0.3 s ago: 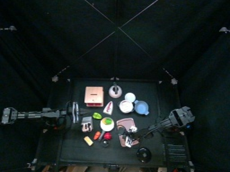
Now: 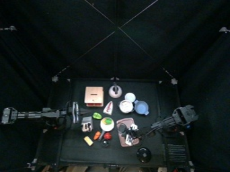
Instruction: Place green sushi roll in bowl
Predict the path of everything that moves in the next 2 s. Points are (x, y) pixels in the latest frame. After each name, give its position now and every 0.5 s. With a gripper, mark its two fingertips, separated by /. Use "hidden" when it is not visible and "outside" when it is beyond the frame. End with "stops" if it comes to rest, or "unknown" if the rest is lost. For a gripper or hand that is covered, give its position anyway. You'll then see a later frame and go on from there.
robot's right gripper: (125, 139)/(127, 132) (128, 120)/(132, 115) (135, 109)/(140, 106) (140, 107)/(145, 104) (139, 107)/(144, 104)

